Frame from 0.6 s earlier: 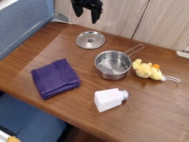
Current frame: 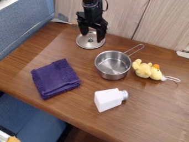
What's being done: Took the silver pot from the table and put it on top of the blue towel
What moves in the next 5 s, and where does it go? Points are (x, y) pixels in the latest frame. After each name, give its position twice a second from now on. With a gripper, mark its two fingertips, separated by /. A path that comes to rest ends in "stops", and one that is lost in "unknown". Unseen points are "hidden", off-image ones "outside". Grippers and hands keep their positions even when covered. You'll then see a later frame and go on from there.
silver pot with wire handle: (114, 64) (114, 64) (114, 64) (115, 65) (115, 64) (104, 55) (87, 50) (68, 58) (49, 66) (48, 68) (47, 70)
black robot gripper: (84, 35)/(99, 42) (89, 46)/(102, 54) (94, 56)/(105, 65) (97, 62)/(104, 68) (98, 62)/(101, 65) (87, 55)/(90, 58) (69, 52)/(72, 55) (51, 59)/(54, 61) (33, 65)/(37, 68) (33, 65)/(40, 69) (33, 65)/(43, 70)

